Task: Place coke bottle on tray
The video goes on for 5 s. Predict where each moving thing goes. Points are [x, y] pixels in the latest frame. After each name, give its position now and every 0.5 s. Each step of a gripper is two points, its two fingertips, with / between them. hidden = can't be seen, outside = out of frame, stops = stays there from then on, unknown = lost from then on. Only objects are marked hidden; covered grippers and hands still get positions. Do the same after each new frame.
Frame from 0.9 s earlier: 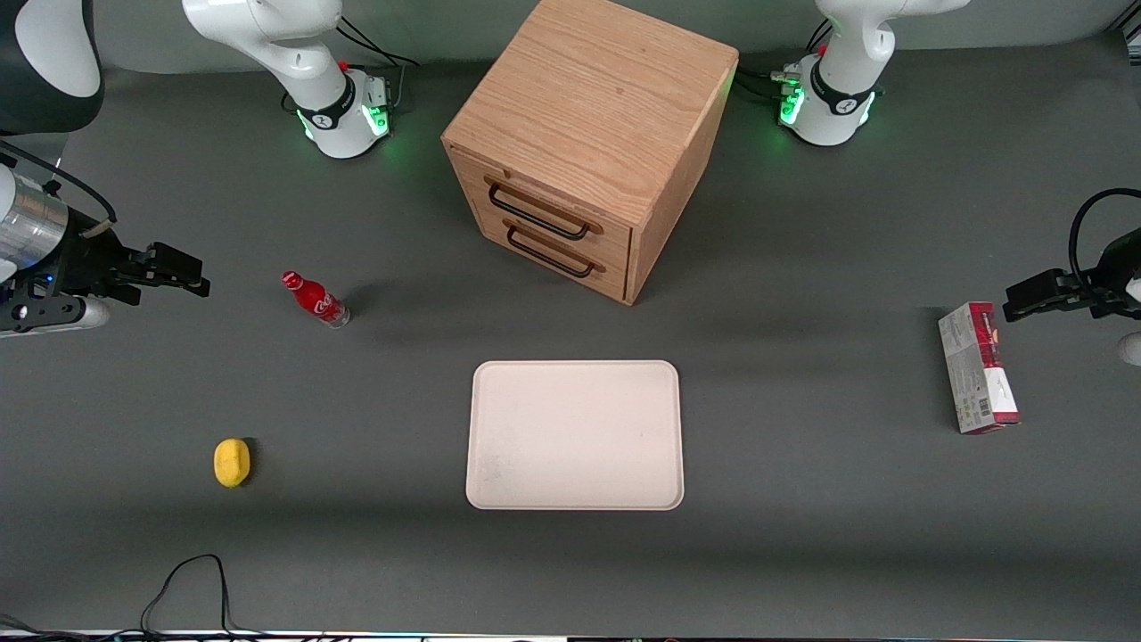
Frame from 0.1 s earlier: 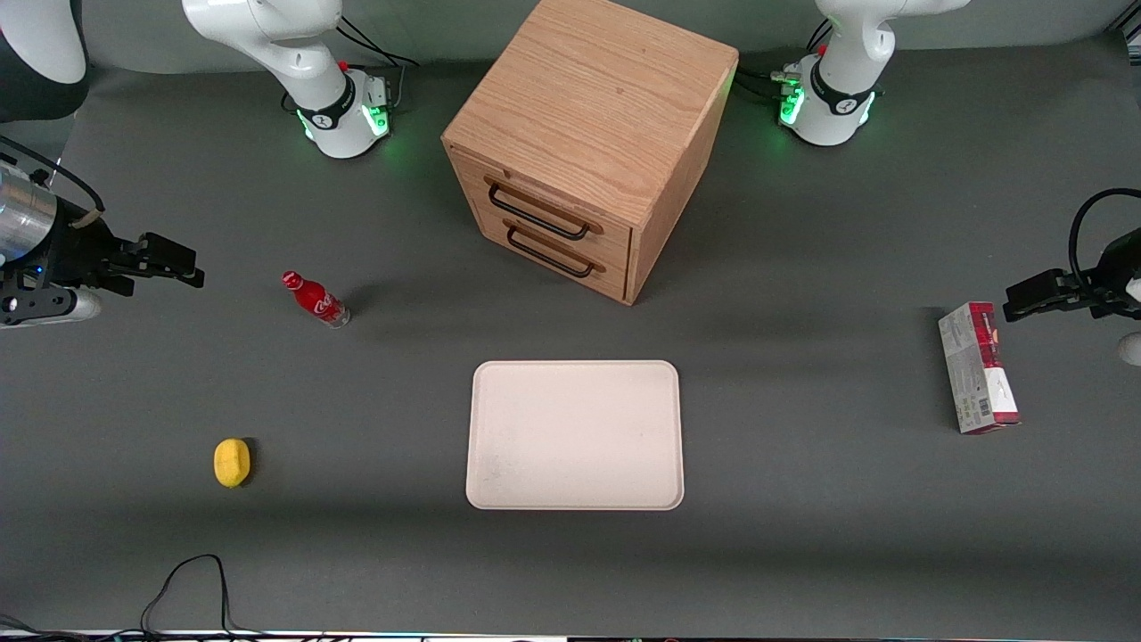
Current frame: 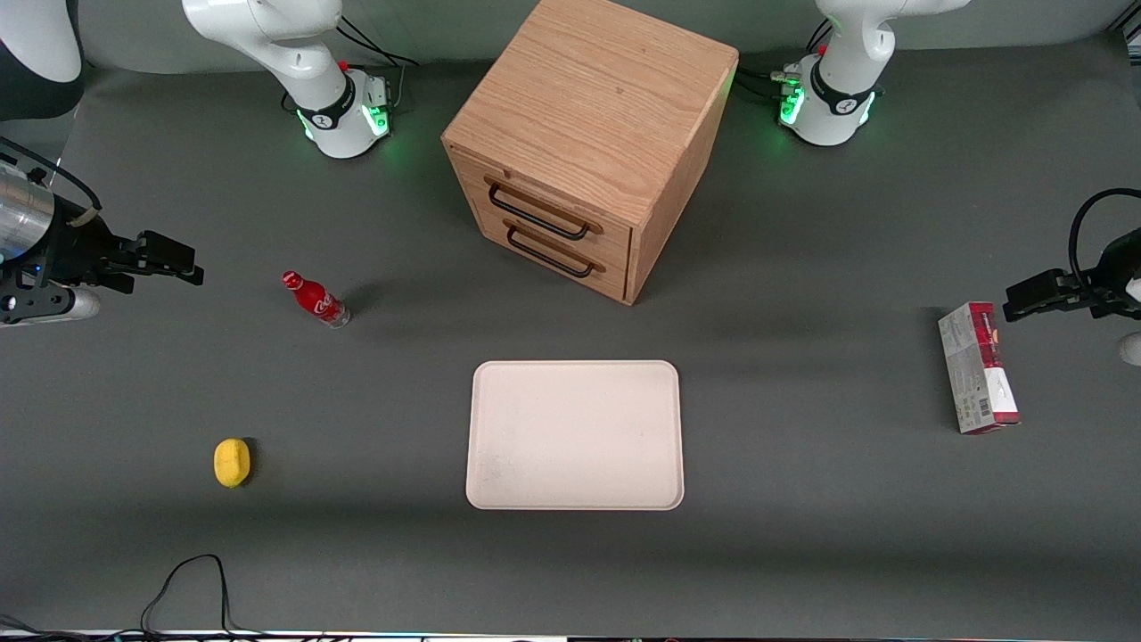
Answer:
red coke bottle: [317, 300] [317, 300] [317, 300] [317, 300] [317, 300] [317, 300] [317, 300] [317, 300] [317, 300] [312, 295] [266, 297]
gripper: [136, 286]/[200, 279] [139, 283]/[201, 277] [160, 238]/[219, 231] [170, 217]/[229, 210] [225, 276]/[278, 270] [255, 296]/[305, 291] [264, 296]/[313, 291] [270, 294]/[316, 290] [289, 294]/[304, 293] [287, 291]/[301, 290] [224, 284]/[240, 283]

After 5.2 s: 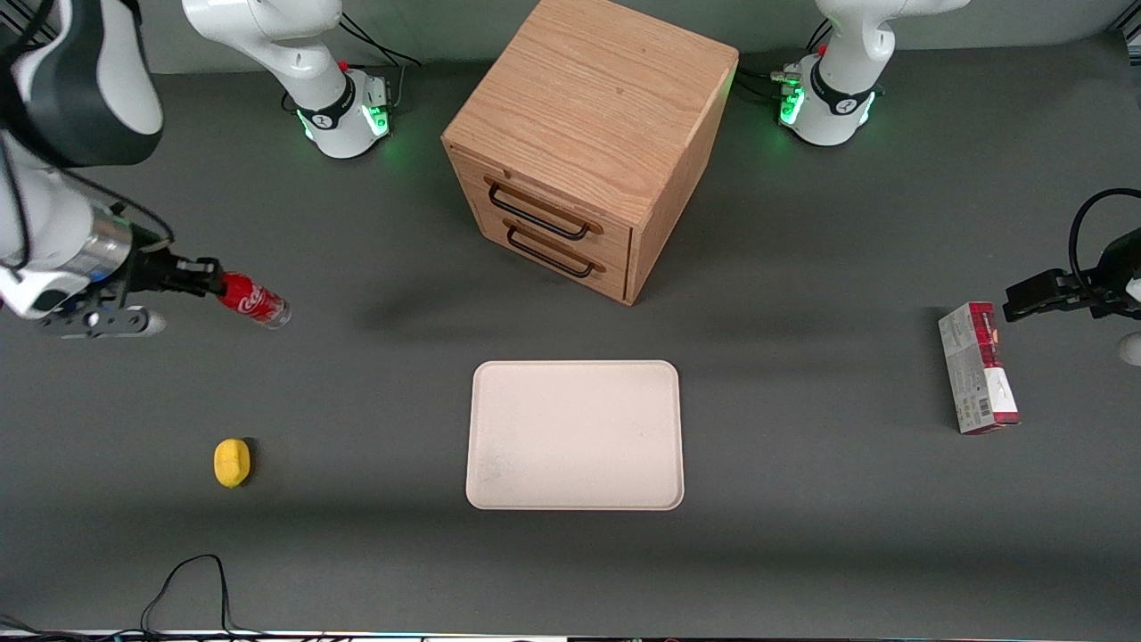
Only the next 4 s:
red coke bottle: [248, 298] [251, 353] [361, 398] [462, 429] [490, 452] stops
gripper: [205, 292]/[222, 292] [211, 357]/[230, 358] [329, 405]/[346, 409] [440, 421]/[456, 423] [464, 444]/[480, 446] [461, 448]/[477, 451] [437, 444]/[481, 452] [317, 399]/[376, 406] [222, 291]/[281, 288]

